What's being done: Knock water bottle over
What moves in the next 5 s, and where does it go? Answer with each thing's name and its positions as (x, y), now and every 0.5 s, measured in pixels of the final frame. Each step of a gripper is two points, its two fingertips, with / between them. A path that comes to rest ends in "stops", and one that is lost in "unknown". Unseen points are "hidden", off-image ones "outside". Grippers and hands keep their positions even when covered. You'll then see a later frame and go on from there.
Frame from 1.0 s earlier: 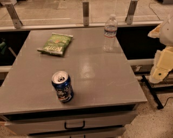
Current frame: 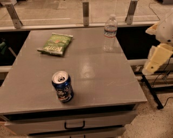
clear plastic water bottle: (110, 34) (110, 34) (110, 34) (110, 34) (108, 34) (95, 45) (92, 53) (99, 61) (104, 65) (106, 69) (107, 73)
robot gripper: (145, 73)/(147, 32) (133, 59)/(141, 25) (123, 50)/(134, 23) (114, 49)/(121, 24) (106, 50)/(111, 25) (103, 52)/(104, 24) (102, 54)/(101, 25) (102, 55)/(101, 26) (103, 57)/(102, 27) (119, 44)/(120, 13) (134, 30)/(138, 0)

